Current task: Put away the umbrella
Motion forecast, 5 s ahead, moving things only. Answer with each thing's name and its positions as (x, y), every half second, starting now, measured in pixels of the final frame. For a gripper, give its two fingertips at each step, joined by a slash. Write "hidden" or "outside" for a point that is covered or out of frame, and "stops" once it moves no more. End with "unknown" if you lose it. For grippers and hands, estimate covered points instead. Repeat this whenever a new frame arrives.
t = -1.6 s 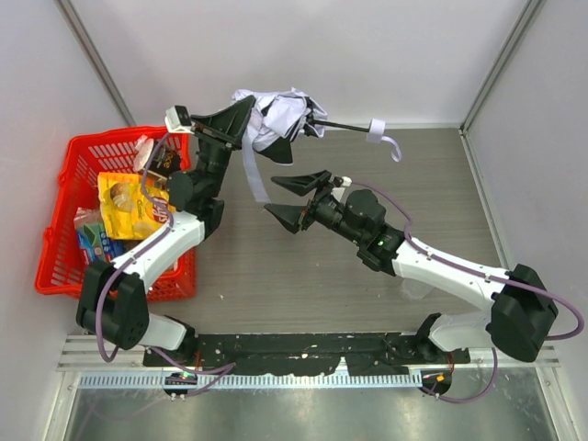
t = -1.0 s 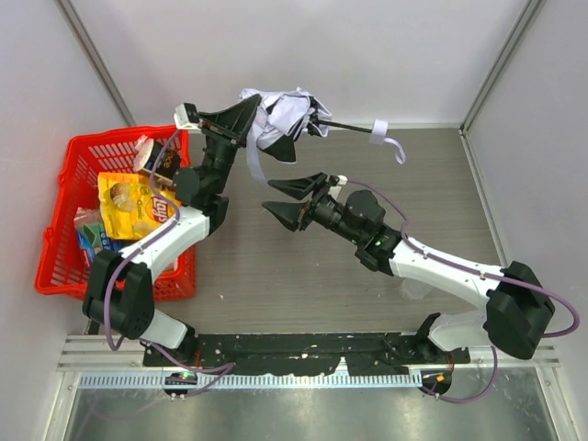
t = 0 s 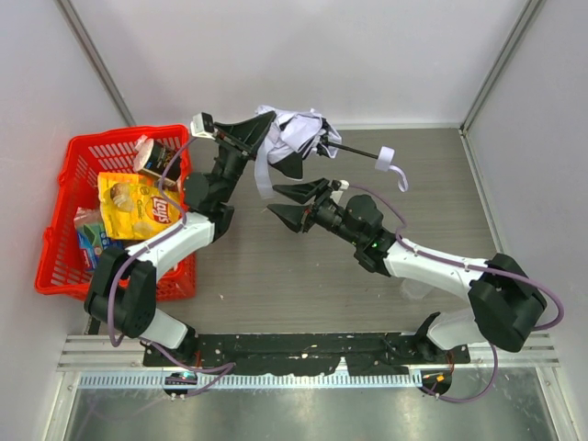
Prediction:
lavender folding umbrella: (305, 139) (308, 144) (311, 150) (314, 151) (318, 152) (317, 182) (316, 213) (311, 233) (304, 249) (298, 264) (292, 266)
robot's left gripper: (280, 116)/(273, 112) (284, 118)/(276, 115) (288, 120)/(280, 117) (296, 121)/(288, 117) (298, 122)/(290, 118) (303, 165)/(299, 158) (298, 196)/(300, 190) (298, 208)/(303, 202) (296, 227)/(303, 220) (300, 236)/(307, 230) (291, 241)/(299, 234)
robot's right gripper: (273, 188)/(268, 205) (267, 188)/(263, 205) (269, 184)/(264, 206) (278, 183)/(271, 205) (288, 184)/(288, 184) (322, 169)/(322, 169) (326, 181)/(326, 181) (307, 200)/(307, 200) (299, 228)/(299, 228) (294, 247)/(294, 247) (288, 253)/(288, 253)

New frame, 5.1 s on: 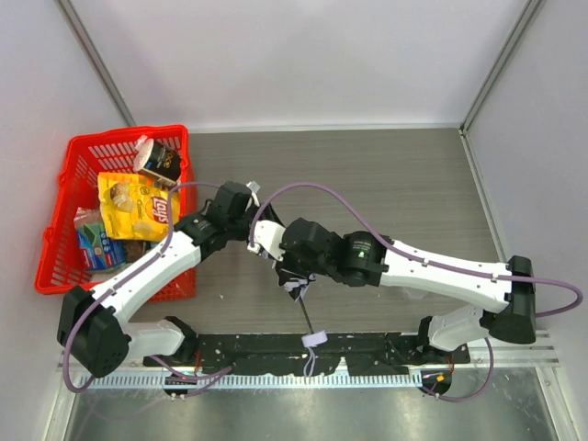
lavender folding umbrella: (290, 266) (283, 273) (285, 279) (285, 245) (291, 229) (301, 241) (302, 242) (302, 235) (304, 236) (315, 225) (348, 194)
robot's left gripper: (288, 246)/(297, 240) (277, 253)/(287, 246) (275, 254)/(286, 247) (283, 227)/(293, 223) (281, 186)/(292, 191) (300, 225)/(309, 231) (307, 215)/(313, 222) (314, 215)/(316, 219) (313, 218)/(315, 220) (286, 194)/(289, 192) (260, 183)/(274, 183)
robot's right gripper: (285, 257)/(285, 257) (279, 264)/(279, 263) (277, 276)/(276, 267) (280, 270)/(288, 255) (335, 224)/(351, 217) (342, 231)/(358, 225) (309, 267)/(328, 250) (303, 261)/(323, 245) (297, 246)/(318, 232) (309, 234)/(316, 231) (351, 179)/(360, 182)

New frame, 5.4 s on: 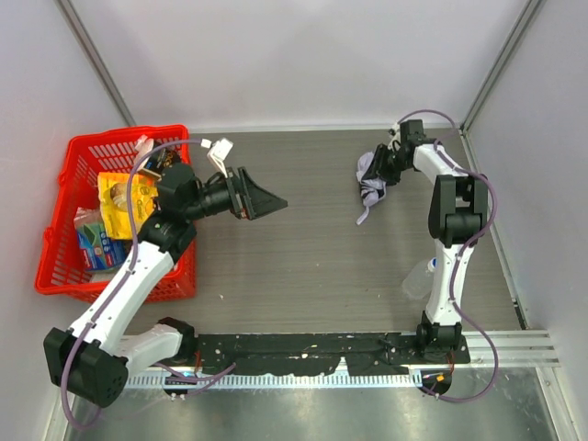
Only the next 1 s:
robot's left gripper: (274, 199)/(287, 202) (275, 201)/(286, 204) (260, 186)/(273, 195)
robot's right gripper: (363, 180)/(371, 184) (382, 178)/(405, 184) (410, 169)/(440, 174)

